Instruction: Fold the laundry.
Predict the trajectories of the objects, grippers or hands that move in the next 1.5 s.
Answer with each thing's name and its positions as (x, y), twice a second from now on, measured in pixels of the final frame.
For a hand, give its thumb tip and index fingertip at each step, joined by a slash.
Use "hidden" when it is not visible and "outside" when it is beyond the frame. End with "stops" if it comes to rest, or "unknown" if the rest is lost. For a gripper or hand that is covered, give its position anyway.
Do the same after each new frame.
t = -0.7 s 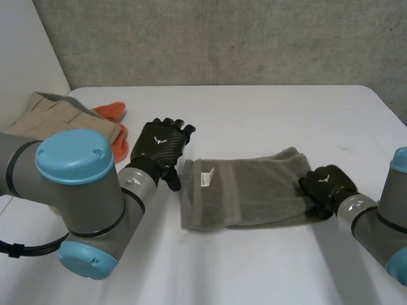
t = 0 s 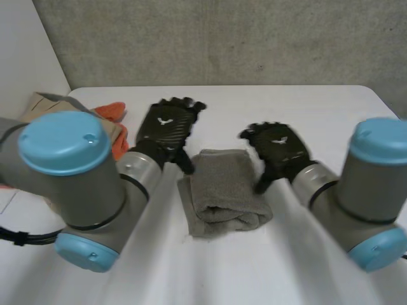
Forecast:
left robot hand: (191, 172)/(205, 107) (211, 220)/(220, 166) (193, 220)/(209, 163) (207, 179)/(241, 112)
right robot hand: (258, 192)/(240, 137) (262, 207)/(246, 157) (249, 221)/(233, 171) (270, 211)/(266, 156)

